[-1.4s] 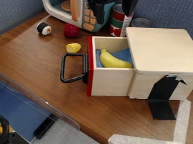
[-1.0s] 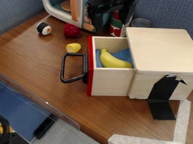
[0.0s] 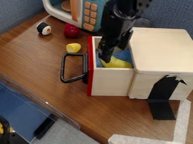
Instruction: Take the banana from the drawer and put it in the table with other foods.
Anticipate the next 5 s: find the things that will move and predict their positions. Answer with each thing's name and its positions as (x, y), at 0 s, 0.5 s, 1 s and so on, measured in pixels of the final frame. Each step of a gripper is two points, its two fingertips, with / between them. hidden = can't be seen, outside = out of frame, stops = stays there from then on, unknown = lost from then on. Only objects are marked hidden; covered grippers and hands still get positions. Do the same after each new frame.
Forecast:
yellow toy banana: (113, 61) (113, 61) (114, 61) (114, 62) (115, 60) (115, 49) (103, 26) (72, 8) (40, 10) (24, 18) (14, 23)
black robot gripper: (106, 63)/(122, 50) (107, 64)/(121, 50) (108, 66)/(120, 52) (107, 70)/(117, 55) (108, 69)/(114, 57) (113, 55)/(118, 45) (102, 28)/(108, 20) (68, 9)/(75, 2) (37, 15)/(45, 7) (22, 27)/(29, 18) (13, 35)/(20, 25)

